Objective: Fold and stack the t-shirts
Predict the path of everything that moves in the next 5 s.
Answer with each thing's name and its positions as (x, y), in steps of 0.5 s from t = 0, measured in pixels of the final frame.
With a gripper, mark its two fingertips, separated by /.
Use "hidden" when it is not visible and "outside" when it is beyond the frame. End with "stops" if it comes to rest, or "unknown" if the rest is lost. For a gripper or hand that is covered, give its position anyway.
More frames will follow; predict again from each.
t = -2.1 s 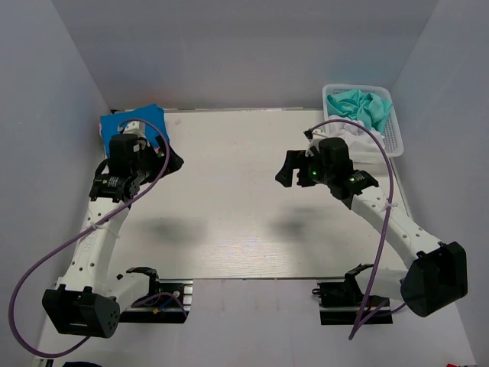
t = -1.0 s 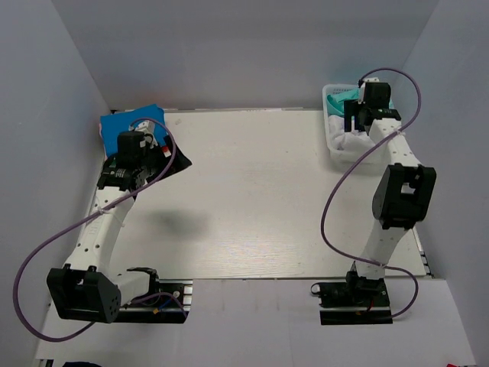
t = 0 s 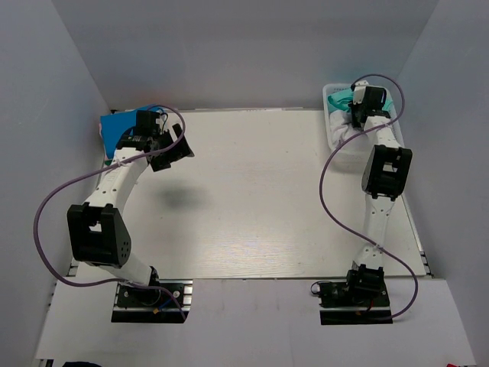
teal t-shirt: (359, 110) (356, 95) (352, 70) (280, 92) (238, 171) stops
white t-shirt: (356, 132) (351, 117) (342, 91) (277, 126) (243, 205) (244, 208) (243, 208) (234, 202) (260, 157) (346, 94) (364, 124)
robot's left gripper: (171, 165)/(192, 155) (173, 161)/(194, 151) (176, 152)/(196, 144) (164, 143)/(187, 136) (165, 164)/(187, 156) (167, 180)/(189, 171) (166, 189)/(188, 179) (163, 190)/(185, 180) (168, 185)/(189, 176) (172, 188)/(193, 179) (179, 185)/(200, 176)
robot's right gripper: (357, 121)/(361, 120) (362, 105)/(363, 105) (355, 48)/(356, 48) (298, 61)/(298, 61) (253, 167)/(268, 162) (247, 207)/(262, 191) (234, 226)/(247, 208) (238, 213)/(238, 213) (270, 124)/(270, 124) (361, 53)/(362, 53) (374, 93)/(379, 93)

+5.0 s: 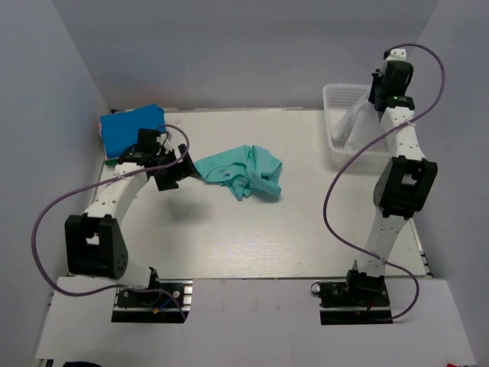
teal t-shirt: (238, 171) (238, 171) (238, 171) (240, 166) (238, 143) (248, 82) (261, 171) (261, 171) (261, 184) (260, 210) (260, 211)
robot's left gripper: (179, 185)/(200, 176) (186, 175)/(204, 166) (192, 171)/(206, 164) (199, 168)/(199, 168) (187, 88)/(187, 88) (161, 62)/(161, 62) (159, 190)/(179, 180) (172, 172)/(192, 160) (186, 189)/(206, 179) (171, 202)/(194, 191) (158, 189)/(176, 175)
robot's right gripper: (374, 93)/(379, 93) (326, 129)/(349, 127) (280, 194)/(298, 182) (264, 188)/(264, 188) (296, 105)/(296, 105) (336, 90)/(336, 90) (315, 201)/(339, 201) (291, 168)/(312, 167) (287, 200)/(307, 199) (290, 223)/(312, 221) (277, 148)/(300, 149)

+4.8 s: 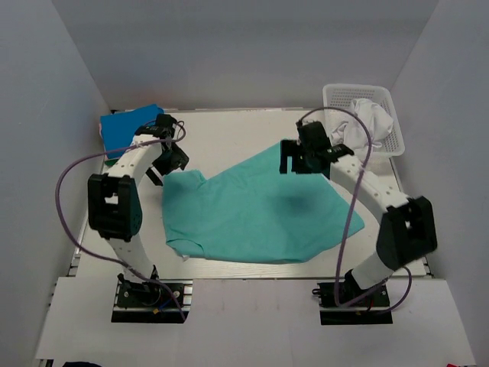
teal t-shirt: (260, 211) (260, 211) (260, 211) (258, 208) (255, 190) (245, 102) (238, 146) (233, 188) (239, 198) (241, 205) (240, 211)
robot's left gripper: (161, 184)/(180, 170) (158, 187)/(173, 173) (169, 179)/(171, 177) (172, 176)/(172, 176) (168, 142)/(168, 142) (129, 74)/(129, 74) (77, 62)/(77, 62) (155, 85)/(155, 85) (183, 132)/(183, 132) (187, 135)/(187, 135) (176, 158)/(176, 158)
robot's right gripper: (281, 170)/(304, 169) (278, 139)/(299, 139) (277, 138)/(297, 137) (286, 145)/(286, 145) (295, 125)/(295, 125) (358, 64)/(358, 64) (407, 85)/(407, 85) (336, 120)/(336, 120) (307, 152)/(307, 152) (301, 142)/(301, 142) (310, 157)/(310, 157)

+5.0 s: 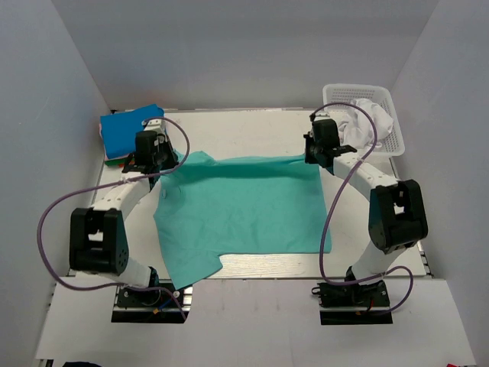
teal t-shirt: (240, 211) (239, 215) (239, 219) stops
robot's left gripper: (177, 156)/(177, 156) (177, 198)/(177, 198) (164, 216)/(182, 199) (166, 177)/(185, 161) (172, 191)/(191, 177) (175, 195)/(193, 182) (174, 195)/(193, 182) (173, 191)/(194, 179) (200, 199)/(223, 192) (195, 221)/(219, 214) (181, 241)/(205, 232)
robot's right gripper: (310, 155)/(310, 155) (313, 178)/(313, 178) (309, 201)/(333, 202) (234, 194)/(248, 180) (195, 205)/(204, 189) (201, 208)/(201, 207) (206, 228)/(207, 226) (224, 224)/(238, 207) (281, 207)/(304, 206) (294, 210)/(316, 214) (296, 205)/(318, 210)

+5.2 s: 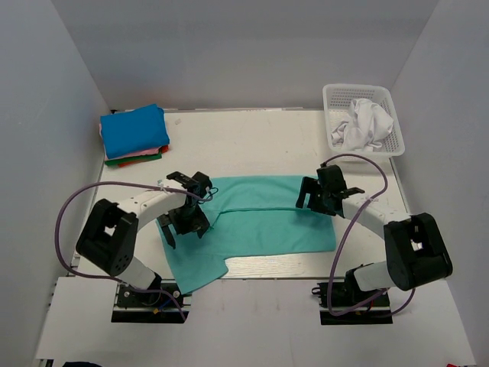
teal t-shirt: (241, 222) (244, 221) (245, 221) (245, 221) (247, 222) (249, 224) (250, 226) (253, 221) (252, 194) (253, 187) (254, 187)
robot's left gripper: (175, 247)/(198, 237) (186, 217)/(209, 205) (180, 221)/(202, 213) (185, 219)/(207, 210) (180, 229)/(202, 221) (165, 257)/(190, 247) (186, 212)/(208, 202) (187, 204)/(208, 196) (191, 162)/(212, 154) (174, 215)/(198, 204) (179, 251)/(199, 240)
robot's right gripper: (298, 205)/(319, 210) (301, 205)/(322, 210) (304, 205)/(325, 210) (303, 205)/(325, 210) (304, 204)/(326, 210) (306, 203)/(327, 209) (314, 191)/(337, 196) (309, 194)/(331, 198) (305, 163)/(327, 167) (311, 171)/(334, 177) (315, 193)/(336, 203)

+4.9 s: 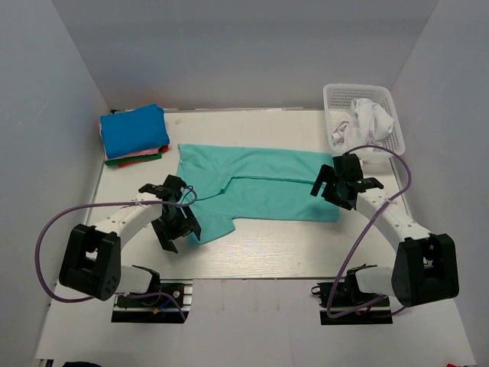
teal t-shirt: (254, 187) (254, 187) (254, 187) (256, 185) (254, 177) (255, 170) (257, 169) (257, 169) (265, 178) (261, 181) (259, 181)
robot's left gripper: (178, 251)/(198, 239) (193, 247)/(193, 247) (195, 236)/(195, 236) (196, 216)/(196, 216) (202, 171)/(202, 171) (198, 146)/(198, 146) (189, 147)/(210, 139) (195, 173)/(215, 165) (222, 140)/(238, 131) (254, 127)/(267, 119) (244, 113)/(259, 106)
robot's right gripper: (314, 193)/(336, 202) (318, 202)/(340, 212) (320, 212)/(339, 221) (328, 214)/(328, 214) (327, 185)/(327, 185) (328, 173)/(328, 173) (317, 170)/(339, 179) (299, 171)/(320, 177) (275, 216)/(296, 213) (220, 258)/(231, 241) (230, 230)/(245, 213)

